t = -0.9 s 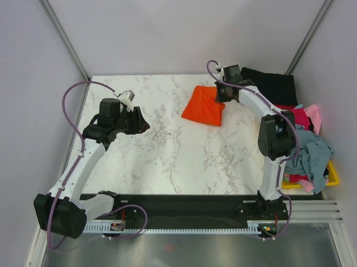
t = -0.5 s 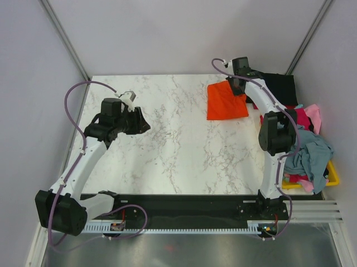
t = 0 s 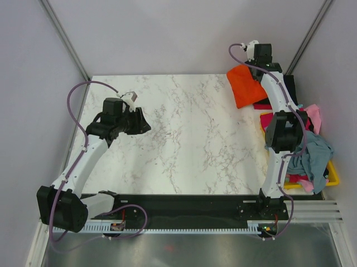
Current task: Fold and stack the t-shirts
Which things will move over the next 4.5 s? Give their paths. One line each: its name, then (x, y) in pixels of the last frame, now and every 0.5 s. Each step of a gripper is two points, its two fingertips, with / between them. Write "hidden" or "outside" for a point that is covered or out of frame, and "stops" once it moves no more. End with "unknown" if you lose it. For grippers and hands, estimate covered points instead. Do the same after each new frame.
folded orange t-shirt: (248, 86) (253, 81) (260, 80) (263, 82) (265, 82) (267, 82) stops
robot's left gripper: (144, 128)/(150, 128) (144, 128)/(150, 128) (145, 129)/(151, 128) (145, 129)/(152, 129) (146, 130)/(152, 129) (146, 130)/(152, 130) (146, 130)/(152, 130) (146, 129)/(152, 129) (136, 126)/(152, 126) (138, 124)/(154, 125)
robot's right gripper: (260, 73)/(260, 73) (265, 68)/(265, 68) (274, 69)/(274, 69) (278, 74)/(278, 74) (277, 78)/(277, 78) (282, 74)/(282, 74) (279, 72)/(297, 69) (285, 49)/(304, 55) (243, 94)/(257, 102) (254, 114)/(269, 123)

